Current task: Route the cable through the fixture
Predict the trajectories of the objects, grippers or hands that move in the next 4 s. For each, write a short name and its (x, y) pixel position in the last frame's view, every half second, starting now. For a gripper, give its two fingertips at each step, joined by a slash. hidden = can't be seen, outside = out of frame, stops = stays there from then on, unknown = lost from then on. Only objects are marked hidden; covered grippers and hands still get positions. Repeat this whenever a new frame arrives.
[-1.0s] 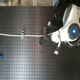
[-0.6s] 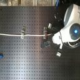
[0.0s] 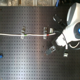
white cable with green and red marks: (31, 35) (31, 35) (30, 35) (30, 35) (31, 35) (33, 35) (33, 35) (32, 35) (32, 35)
robot's right gripper: (62, 36)/(63, 36) (62, 36)/(63, 36) (61, 37)/(61, 36) (61, 38)/(61, 37) (63, 38)/(64, 37) (66, 38)/(66, 37) (66, 36)/(66, 35) (64, 36)/(64, 35) (63, 35)/(63, 34)

